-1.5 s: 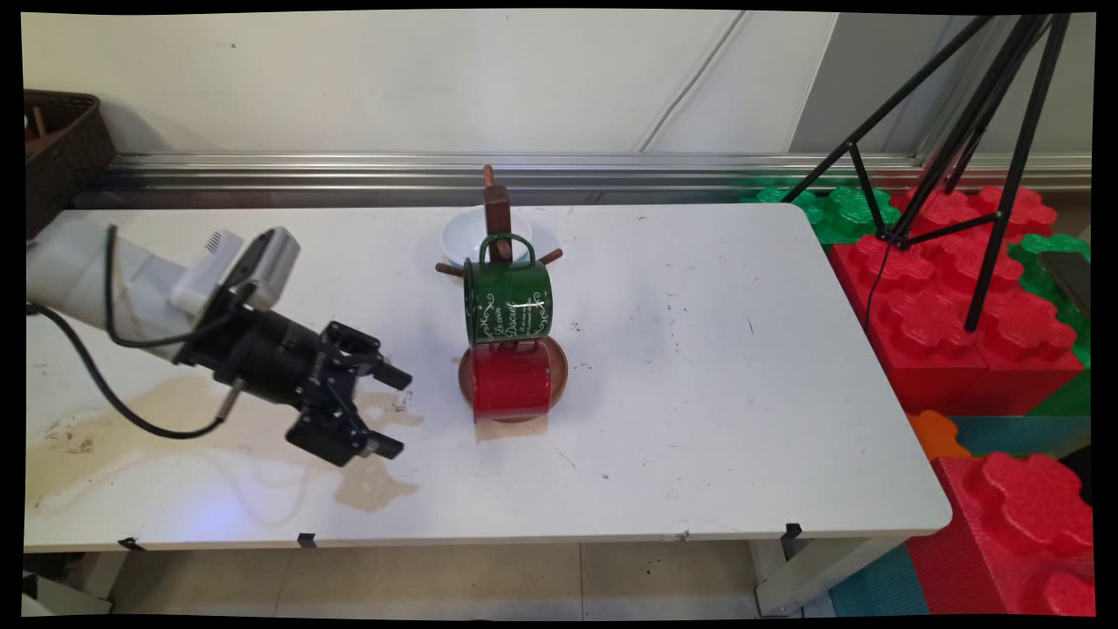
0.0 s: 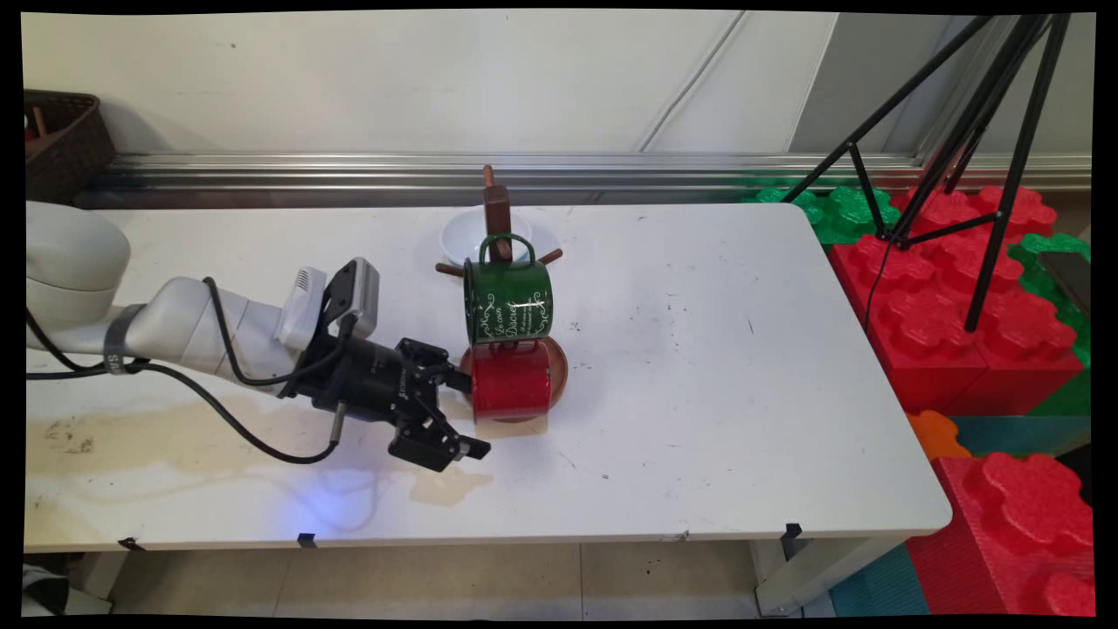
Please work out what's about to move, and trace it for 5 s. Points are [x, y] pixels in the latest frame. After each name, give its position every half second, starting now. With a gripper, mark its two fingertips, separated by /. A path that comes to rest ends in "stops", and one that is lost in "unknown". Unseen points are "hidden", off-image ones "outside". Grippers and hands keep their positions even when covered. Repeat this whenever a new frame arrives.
red mug: [512, 381] [512, 381] [512, 381] [512, 381] [512, 381] [514, 380] [519, 376] [517, 377] [513, 380] [501, 387] [486, 395]
black robot gripper: [484, 388]/[487, 449] [492, 385]/[497, 447] [497, 382]/[502, 443] [498, 380]/[504, 439] [499, 378]/[504, 435] [501, 381]/[505, 428] [505, 398]/[507, 411] [500, 400]/[502, 411] [497, 401]/[497, 412] [483, 410]/[483, 420] [466, 420]/[464, 431]

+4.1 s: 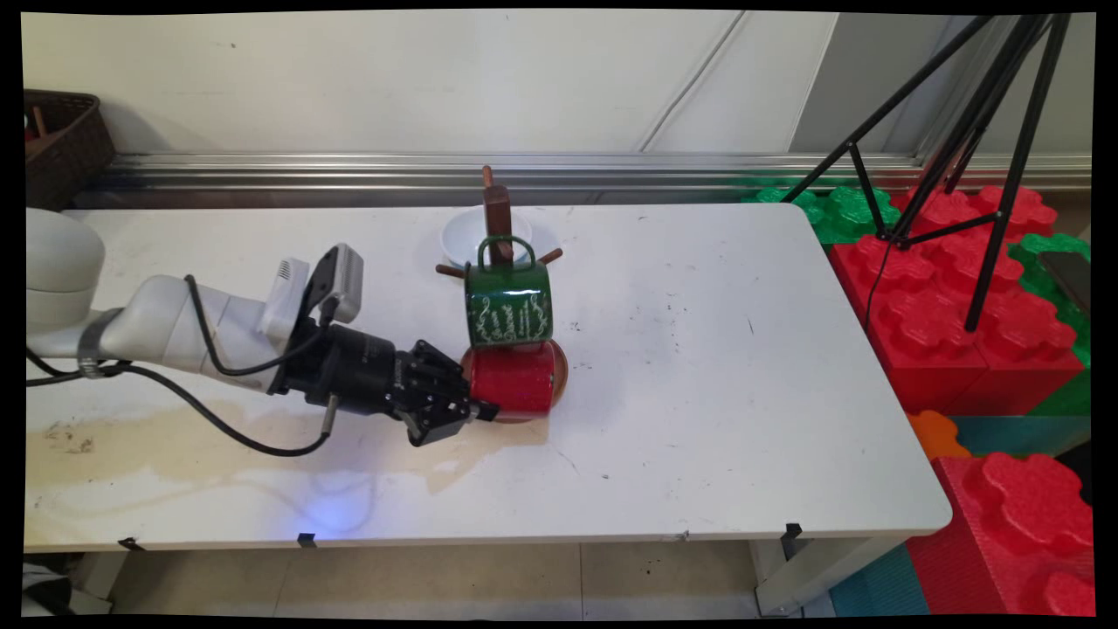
red mug: [512, 381] [497, 389] [482, 397] [453, 400] [417, 396] [385, 385] [348, 360] [325, 347] [309, 339] [293, 332] [292, 339]
black robot gripper: [496, 402]/[496, 412] [479, 412]/[478, 423] [461, 423]/[459, 433] [431, 426]/[427, 436] [390, 421]/[386, 431] [354, 408]/[350, 419] [317, 382]/[312, 391] [296, 366]/[291, 375] [281, 356]/[276, 364] [268, 345]/[262, 356] [274, 332]/[259, 369]

